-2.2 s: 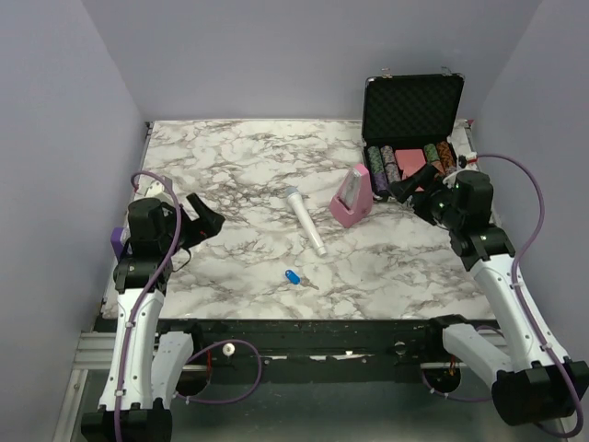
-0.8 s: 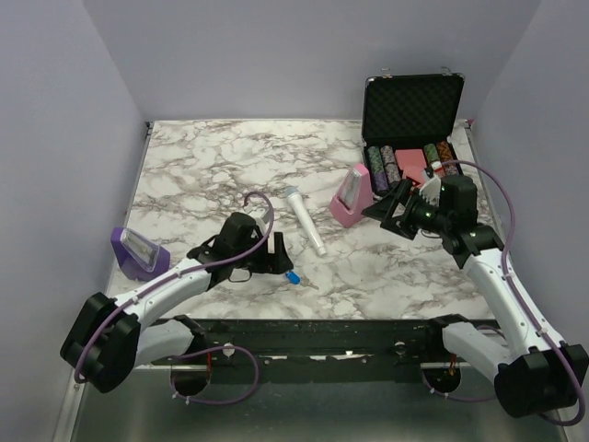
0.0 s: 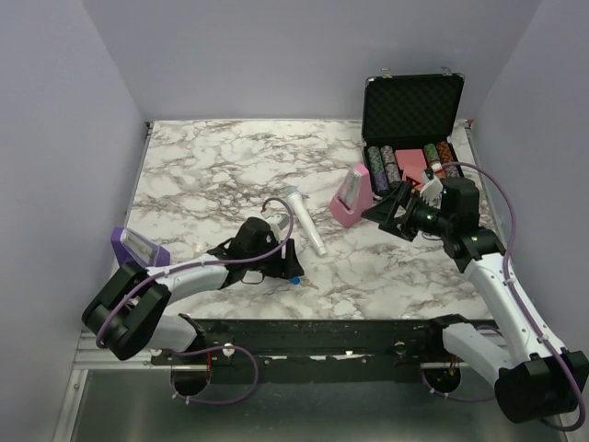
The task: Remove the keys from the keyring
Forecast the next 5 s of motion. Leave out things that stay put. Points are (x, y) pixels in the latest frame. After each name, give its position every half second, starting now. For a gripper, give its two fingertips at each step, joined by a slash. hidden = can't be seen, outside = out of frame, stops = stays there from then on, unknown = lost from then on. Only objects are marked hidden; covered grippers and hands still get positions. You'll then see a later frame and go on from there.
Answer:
keyring with blue tag and key: (298, 280) (299, 281) (298, 274) (296, 250) (297, 229) (297, 221) (283, 207) (272, 193) (271, 184) (268, 178) (263, 179)
robot's left gripper: (288, 269)/(304, 272) (294, 274)/(301, 275) (298, 273)/(298, 273) (295, 245)/(295, 245) (293, 215)/(293, 215) (294, 213)/(294, 213) (276, 195)/(276, 195) (268, 185)/(268, 185) (265, 171)/(265, 171) (264, 167)/(264, 167) (260, 167)/(260, 167)
robot's right gripper: (363, 214)/(379, 225) (363, 214)/(379, 226) (361, 217)/(374, 228) (358, 206)/(360, 217) (334, 197)/(324, 206) (300, 186)/(289, 204) (289, 179)/(273, 193) (283, 179)/(264, 192) (280, 177)/(261, 188) (277, 174)/(263, 183) (276, 171)/(265, 178)

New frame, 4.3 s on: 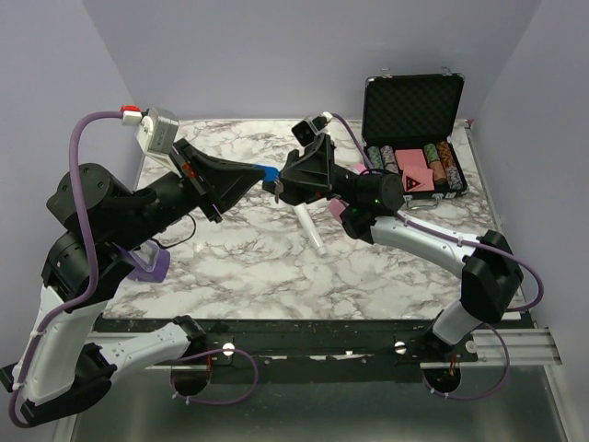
keyring with blue tag and key: (270, 178) (265, 179) (261, 179) (264, 180) (265, 180) (264, 177) (269, 177) (272, 177) (265, 177) (260, 178) (255, 179)
robot's left gripper: (264, 167)/(264, 167) (263, 167)/(263, 167) (254, 170)/(254, 170) (257, 170)/(257, 170) (257, 169)/(257, 169) (257, 167)/(257, 167) (270, 163)/(270, 163) (273, 168)/(273, 168) (259, 168)/(259, 168) (249, 169)/(249, 169) (244, 172)/(244, 172)
robot's right gripper: (279, 175)/(262, 185) (276, 173)/(265, 180) (281, 168)/(261, 180) (278, 172)/(258, 184) (273, 177)/(258, 185) (283, 162)/(243, 180) (279, 170)/(242, 188) (280, 172)/(245, 188) (279, 174)/(249, 187) (274, 177)/(252, 187) (269, 181)/(252, 189)

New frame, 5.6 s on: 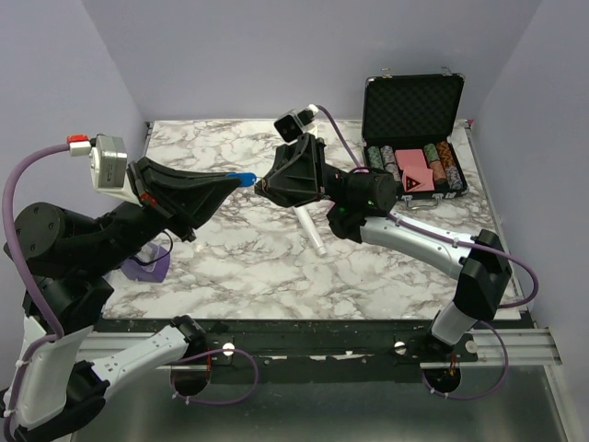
keyring with blue tag and key: (248, 181) (245, 183) (243, 183) (241, 184) (239, 185) (236, 186) (235, 186) (234, 185) (233, 186) (232, 186) (245, 207)
robot's left gripper: (238, 174)/(238, 174) (236, 175)/(236, 175) (232, 175)/(232, 175) (232, 176)/(232, 176) (230, 178)/(230, 178) (226, 179)/(226, 179) (225, 178)/(225, 178) (224, 178)/(224, 178) (222, 179)/(222, 179) (222, 179)/(222, 179) (224, 184)/(225, 187)
robot's right gripper: (265, 184)/(254, 189) (256, 190)/(249, 194) (254, 190)/(249, 193) (250, 192)/(247, 193) (249, 193)/(246, 194) (247, 193)/(244, 195) (245, 195)/(242, 197) (246, 195)/(241, 198) (243, 194)/(240, 196) (241, 196)/(241, 196) (247, 209)/(247, 209)

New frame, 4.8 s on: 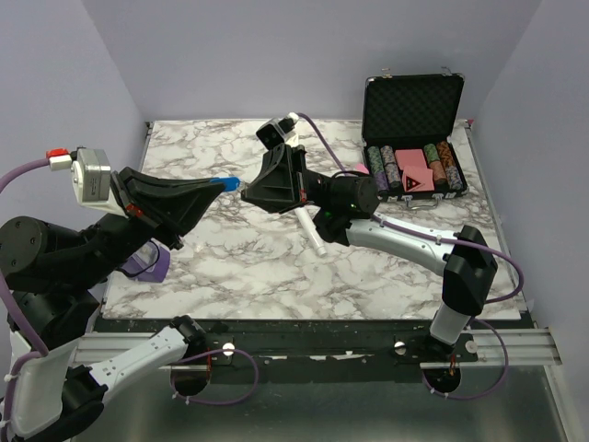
keyring with blue tag and key: (232, 186) (260, 231) (264, 244) (276, 251) (286, 257) (287, 256) (288, 254) (290, 257) (292, 256) (295, 253) (296, 248)
robot's left gripper: (223, 180)/(223, 180) (195, 190)/(213, 218) (212, 207)/(224, 231) (253, 227)/(260, 248) (276, 233)/(280, 250) (284, 237)/(286, 245) (287, 240)/(288, 244) (291, 246)/(291, 246) (294, 247)/(294, 247) (298, 242)/(298, 242) (302, 235)/(302, 235)
robot's right gripper: (241, 196)/(241, 196) (263, 224)/(263, 224) (265, 244)/(265, 244) (283, 251)/(283, 251) (287, 253)/(287, 253) (290, 254)/(290, 254) (290, 254)/(290, 254) (291, 254)/(291, 254) (293, 252)/(293, 252) (295, 248)/(295, 248) (297, 240)/(297, 240)

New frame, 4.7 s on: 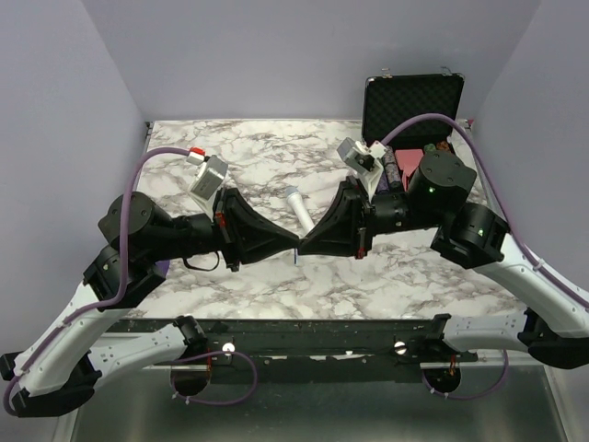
keyring with blue tag and key: (296, 252) (296, 246) (295, 238) (292, 233) (289, 229) (289, 228) (288, 229) (282, 240) stops
robot's left gripper: (301, 240)/(301, 240) (302, 233)/(302, 233) (300, 226)/(300, 226) (297, 218)/(297, 218) (294, 213)/(294, 213) (279, 204)/(288, 224) (251, 200)/(263, 226) (263, 202)/(276, 230) (277, 213)/(288, 236) (277, 226)/(283, 242) (280, 224)/(284, 236)
robot's right gripper: (297, 245)/(297, 245) (297, 238)/(297, 238) (295, 233)/(295, 233) (292, 226)/(292, 226) (290, 221)/(290, 221) (290, 220)/(290, 220) (290, 226)/(290, 226) (284, 237)/(284, 237) (281, 239)/(281, 239) stops

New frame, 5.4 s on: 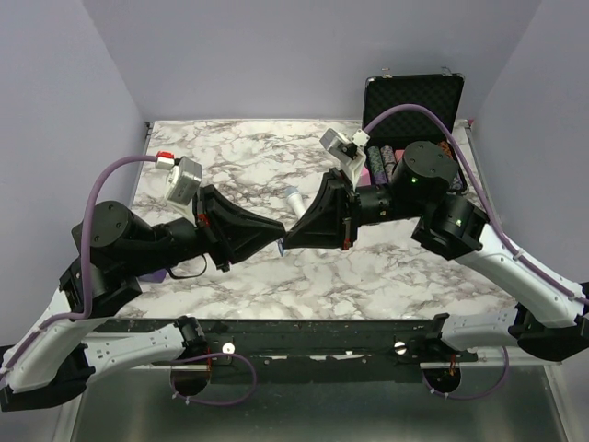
keyring with blue tag and key: (282, 245) (284, 252) (284, 250) (288, 253) (294, 262) (288, 236) (272, 199) (269, 187) (293, 219) (303, 248) (303, 270)
robot's left gripper: (285, 225)/(286, 227) (286, 224)/(291, 241) (287, 229)/(289, 235) (293, 239)/(293, 239) (302, 254)/(302, 254) (301, 223)/(301, 223) (285, 175)/(285, 175) (277, 148)/(285, 165) (212, 181)/(221, 209) (267, 234)/(283, 254) (293, 219)/(304, 248)
robot's right gripper: (283, 243)/(283, 243) (284, 246)/(284, 246) (284, 245)/(284, 245) (288, 250)/(288, 250) (295, 262)/(295, 262) (290, 232)/(290, 232) (274, 185)/(274, 185) (271, 169)/(271, 169) (297, 208)/(297, 208) (305, 243)/(305, 243) (304, 265)/(304, 265)

